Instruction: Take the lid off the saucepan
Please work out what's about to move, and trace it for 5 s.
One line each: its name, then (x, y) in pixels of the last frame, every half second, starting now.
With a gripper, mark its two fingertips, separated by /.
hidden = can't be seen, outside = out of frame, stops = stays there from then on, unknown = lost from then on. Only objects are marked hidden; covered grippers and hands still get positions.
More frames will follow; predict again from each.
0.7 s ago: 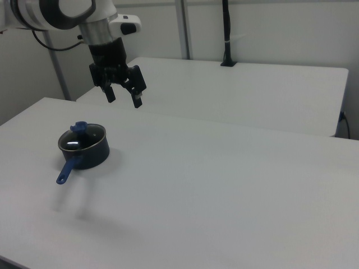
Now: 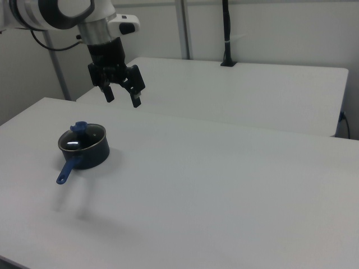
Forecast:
glass lid with blue knob: (82, 137) (82, 137) (82, 137) (82, 137) (82, 137) (82, 137) (81, 136) (84, 134) (89, 129) (98, 133) (119, 163)
gripper: (138, 106)/(113, 101) (138, 107)/(113, 103) (126, 115)/(100, 112) (96, 113)/(77, 107) (89, 115)/(71, 108) (87, 124)/(71, 118) (89, 134)/(75, 129) (86, 131)/(78, 128) (86, 123)/(79, 120) (109, 126)/(100, 124) (134, 156)/(124, 154)

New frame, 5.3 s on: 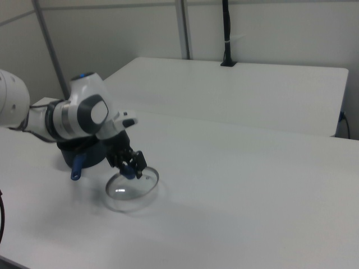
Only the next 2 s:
glass lid with blue knob: (132, 183) (140, 193) (144, 196) (147, 196) (149, 196)
gripper: (141, 177)/(130, 175) (148, 188)/(137, 187) (158, 193)/(138, 189) (159, 132)/(142, 126) (117, 102)/(102, 93)

